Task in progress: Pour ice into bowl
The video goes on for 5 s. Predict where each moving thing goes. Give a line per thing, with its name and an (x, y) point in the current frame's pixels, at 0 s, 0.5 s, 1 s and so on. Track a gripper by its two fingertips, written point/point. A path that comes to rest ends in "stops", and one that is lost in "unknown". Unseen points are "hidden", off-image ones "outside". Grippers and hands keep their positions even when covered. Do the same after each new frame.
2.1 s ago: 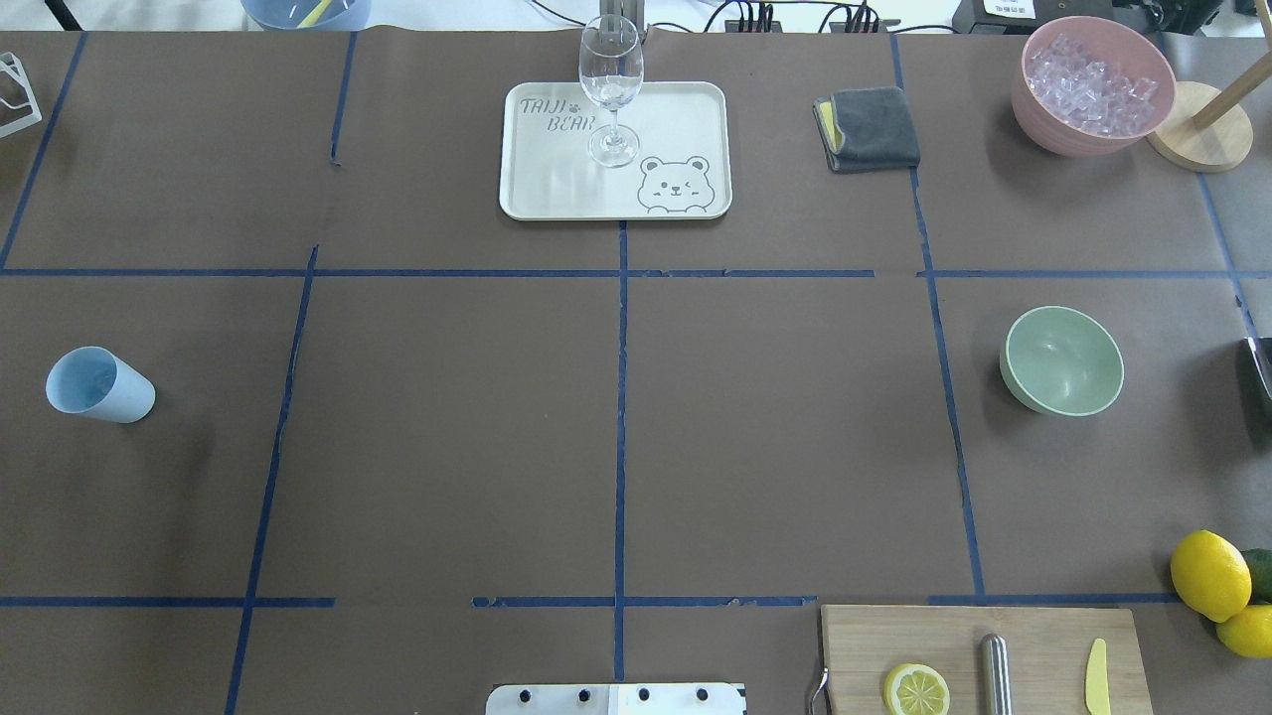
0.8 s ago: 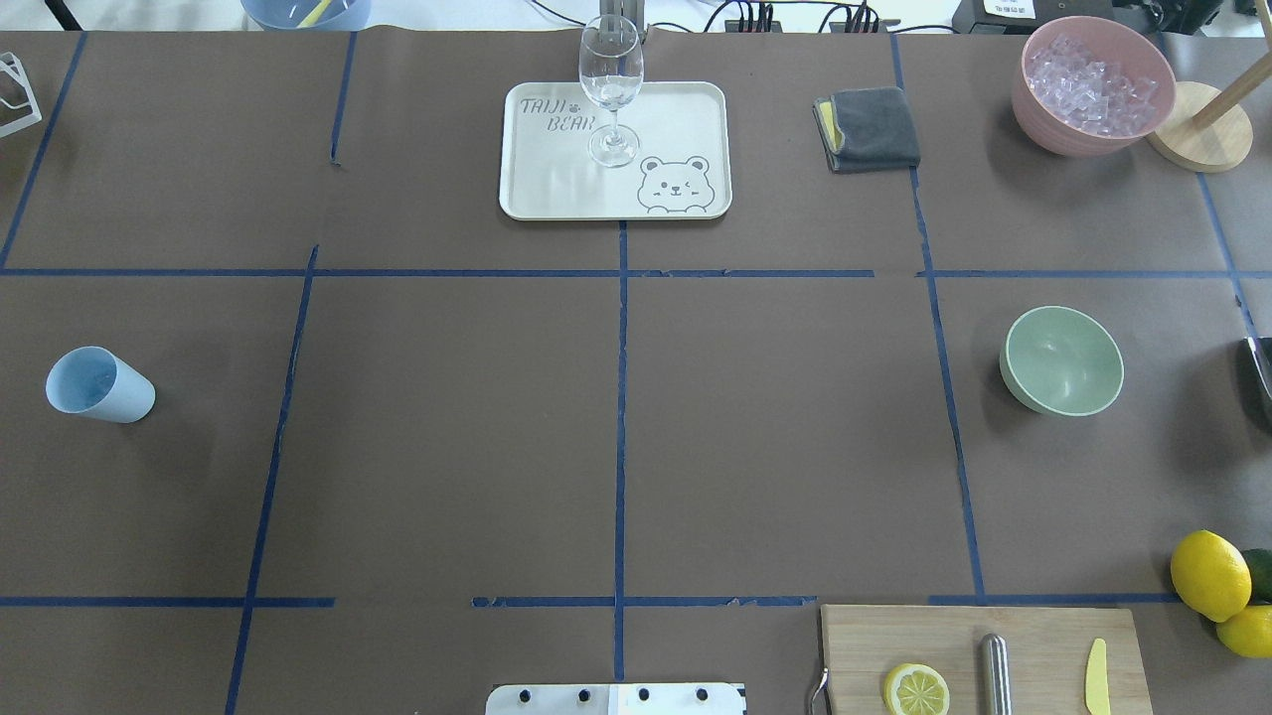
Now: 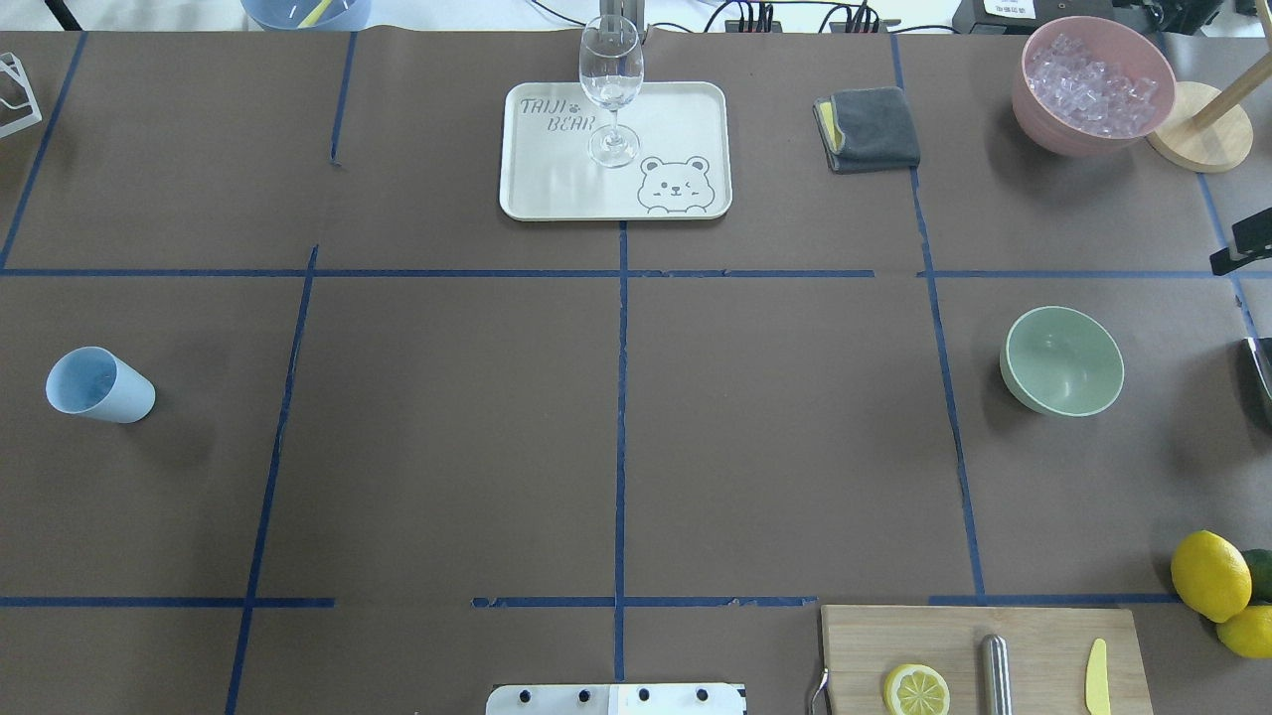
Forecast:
green bowl: (1061, 362) (1061, 362) (1061, 362) (1061, 362) (1060, 375) (1066, 353) (990, 290) (823, 274) (721, 290) (645, 316) (581, 337)
robot's left gripper: outside outside/(36, 345) outside/(49, 345) outside/(46, 348) outside/(46, 356) outside/(67, 371) outside/(83, 405) (4, 421)/(85, 419) (13, 434)/(91, 431) (28, 413)/(106, 410) (63, 396)/(139, 392)
robot's right gripper: (1217, 268)/outside (1130, 309)/(1205, 315) (1082, 344)/(1148, 348) (1066, 370)/(1128, 374) (1088, 383)/(1101, 383) (1103, 366)/(1106, 366) (1027, 307)/(1031, 308) (860, 297)/(864, 298) (740, 320)/(744, 322) (686, 355)/(690, 357) (635, 366)/(639, 368)

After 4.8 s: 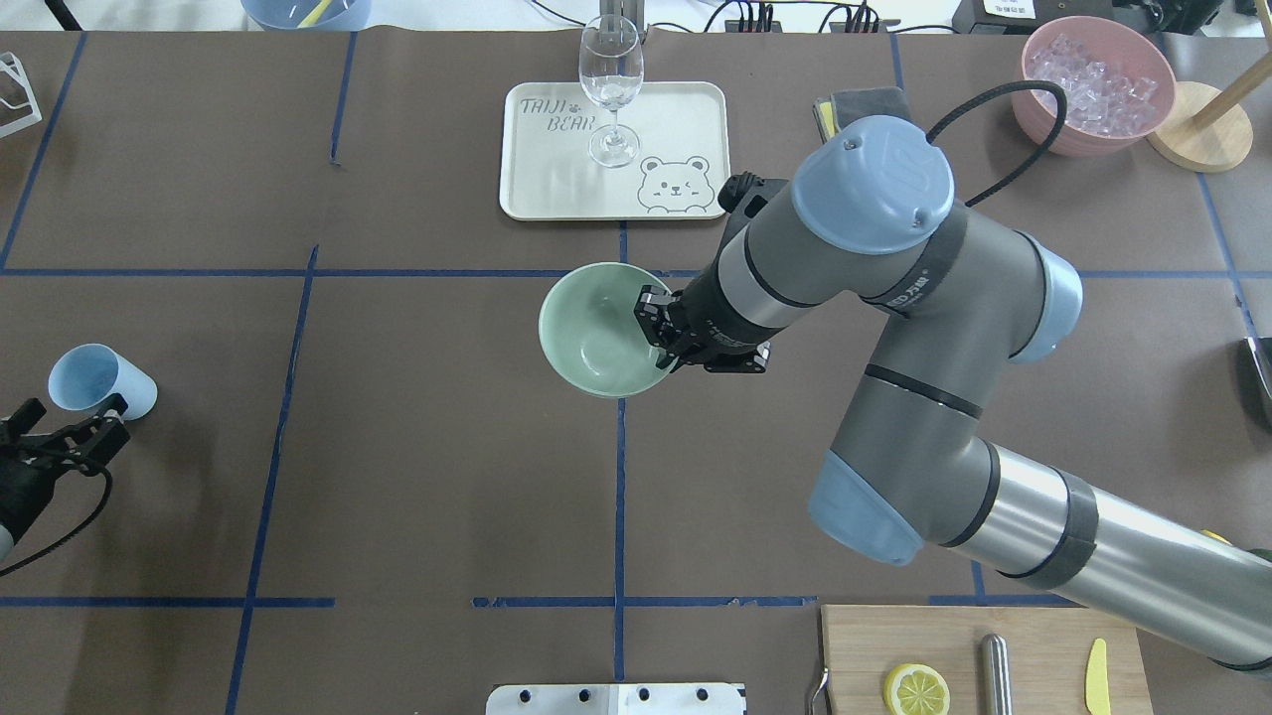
light blue cup: (101, 383) (101, 383) (101, 383) (101, 383) (101, 383) (99, 382) (96, 379) (104, 373) (113, 350) (122, 327) (156, 306)
green bowl: (606, 330) (555, 345) (504, 361) (466, 368) (454, 371) (450, 379) (447, 390) stops
robot's left gripper: (42, 403)/(119, 400) (72, 393)/(148, 389) (72, 392)/(149, 391) (73, 392)/(151, 392) (83, 393)/(158, 393) (81, 385)/(150, 385) (75, 376)/(142, 375) (89, 371)/(144, 369) (93, 342)/(151, 345) (90, 314)/(154, 326) (144, 292)/(208, 310)
robot's right gripper: (664, 362)/(668, 364) (597, 376)/(601, 378) (541, 392)/(545, 394) (518, 392)/(522, 393) (509, 397)/(513, 398) (506, 404)/(510, 405) (502, 412)/(506, 413) (485, 405)/(512, 415) (452, 388)/(527, 415) (521, 371)/(596, 400) (624, 339)/(699, 370)

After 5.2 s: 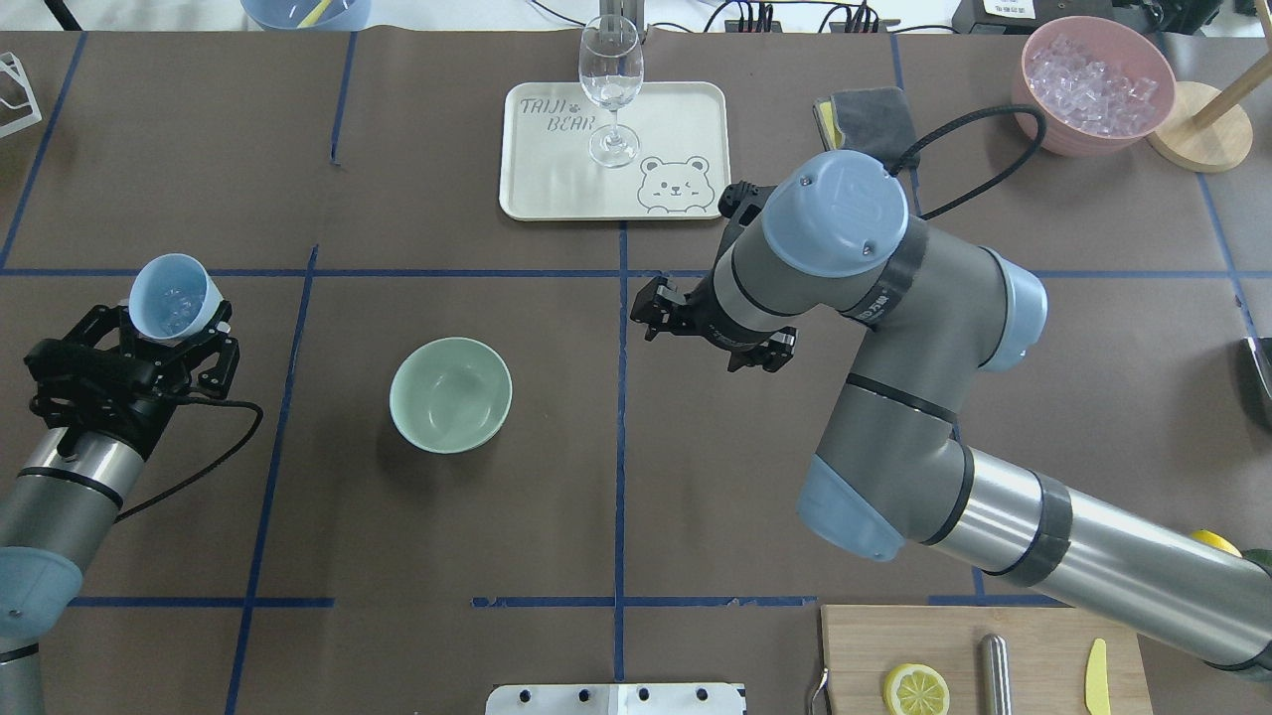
light blue cup: (177, 300) (212, 293) (311, 336) (365, 350) (359, 350) (346, 352) (342, 346) stops
pile of ice cubes: (183, 310) (215, 301) (307, 346) (358, 357) (360, 355) hidden hidden hidden (459, 403) stops
robot's left gripper: (162, 286)/(227, 304) (208, 286)/(274, 308) (281, 323)/(339, 350) (337, 329)/(386, 361) (333, 318)/(367, 354) (333, 316)/(350, 353) (341, 314)/(343, 350) (340, 308)/(331, 342) (341, 307)/(330, 340) (341, 305)/(332, 340) (331, 309)/(344, 344)
robot's right gripper: (653, 334)/(728, 362) (700, 333)/(776, 355) stops

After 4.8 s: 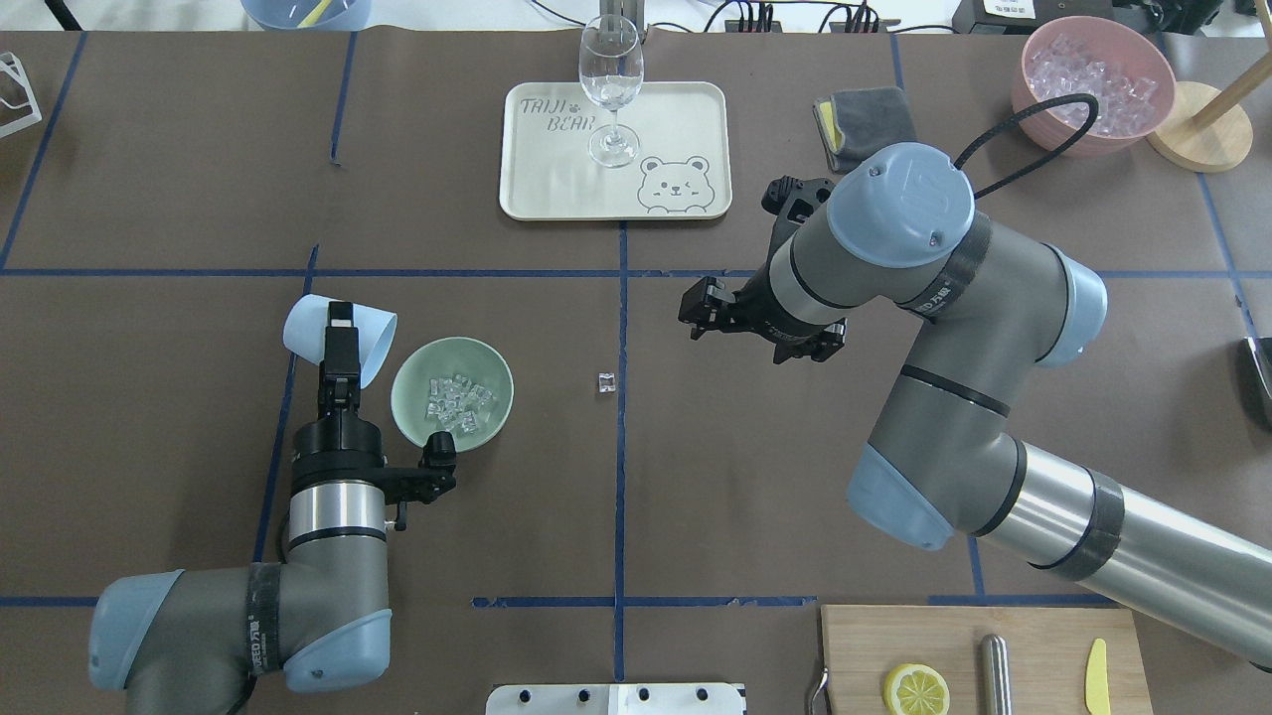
light blue cup: (340, 338) (343, 347) (334, 346) (323, 344) (205, 356) (137, 361) (96, 362) (94, 357) (107, 359) (107, 367) (107, 369)
robot's left gripper: (337, 305)/(337, 340) (325, 316)/(354, 349) (319, 326)/(372, 349) (290, 330)/(352, 346) (168, 342)/(236, 357) (88, 352)/(156, 367) (81, 351)/(144, 361) (85, 352)/(144, 355) (92, 356)/(149, 356) (70, 361)/(145, 362) (73, 367)/(151, 369)
robot's right gripper: (696, 333)/(772, 355) (695, 335)/(771, 357) (695, 336)/(771, 357) (693, 337)/(769, 359) (683, 343)/(759, 364) (664, 354)/(741, 375) (619, 370)/(695, 389) (588, 382)/(664, 403) (556, 384)/(632, 407) (545, 388)/(621, 410) (528, 393)/(603, 414)

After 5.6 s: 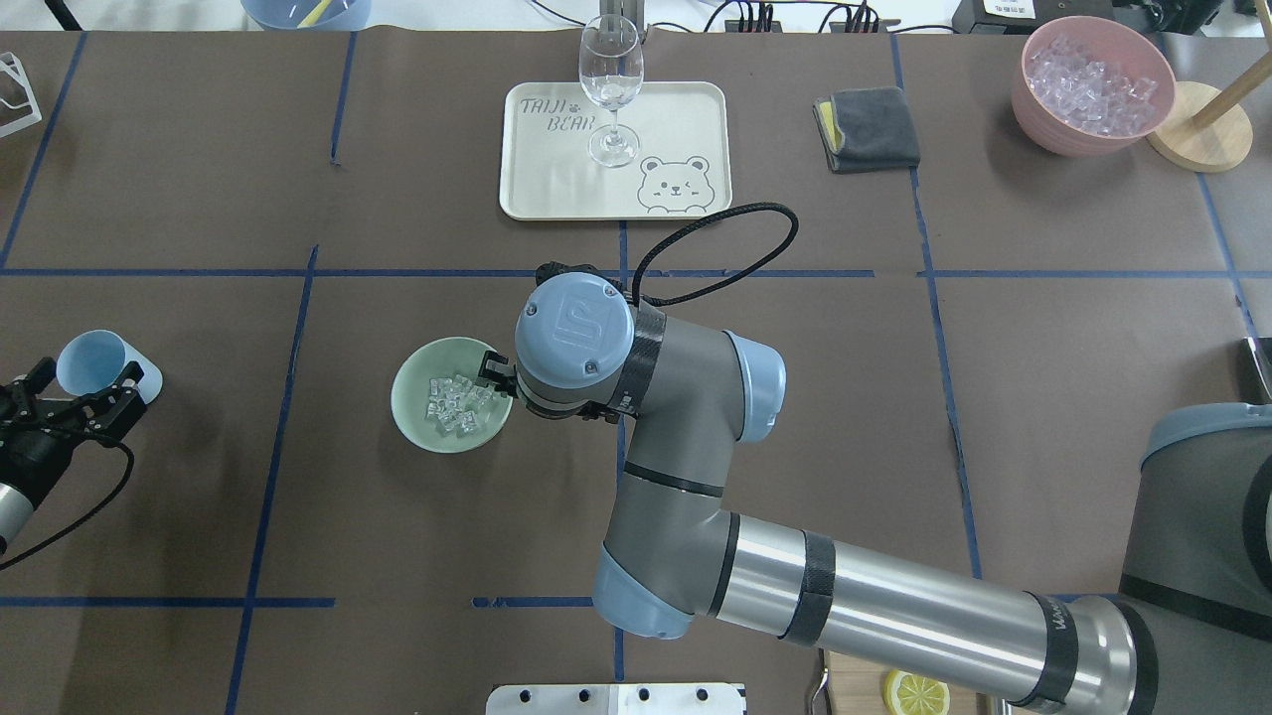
green bowl: (451, 395) (451, 395) (451, 395) (451, 395) (448, 401) (420, 390) (475, 369) (612, 350) (780, 334) (945, 351) (1053, 366)
pile of ice cubes: (459, 403) (459, 403) (459, 403) (459, 403) (458, 411) (430, 400) (483, 381) (611, 365) (768, 353) (921, 367) (1027, 382)
robot's left gripper: (55, 361)/(135, 366) (37, 338)/(119, 342) (32, 327)/(115, 330) (23, 314)/(107, 319) (1, 287)/(88, 295) outside/(24, 256) outside outside outside outside outside
robot's right gripper: (508, 391)/(583, 411) (503, 396)/(576, 416) (480, 398)/(554, 418) (481, 406)/(545, 422) (505, 416)/(513, 418) (475, 403)/(479, 404) (517, 382)/(522, 383) (671, 357)/(676, 358) (837, 340)/(842, 340) (994, 350)/(999, 350) (1099, 370)/(1103, 370)

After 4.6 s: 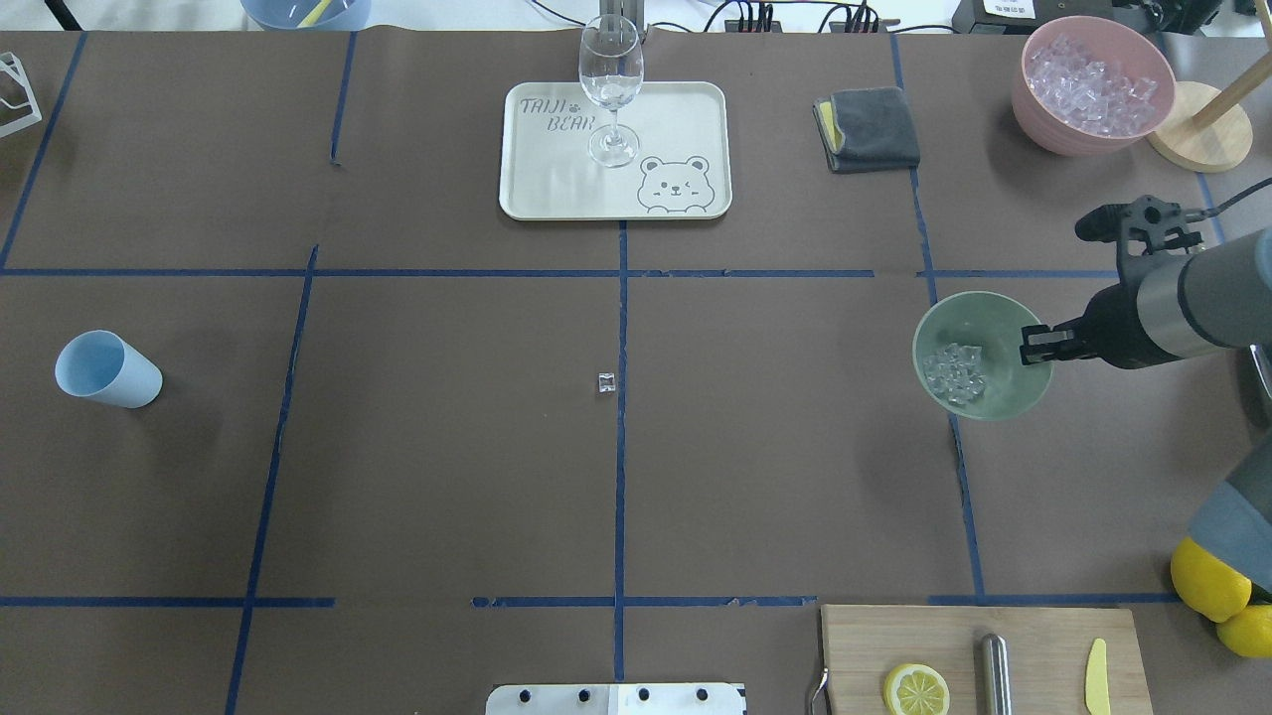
green bowl: (982, 355) (1067, 370) (1113, 385) stops
pile of ice cubes: (956, 371) (1041, 386) (1085, 399) stops
robot's right gripper: (1021, 355)/(1025, 355) (1118, 373)/(1122, 373) (1153, 385)/(1158, 385) (1168, 365)/(1227, 366) (1267, 345)/outside outside outside outside outside outside outside

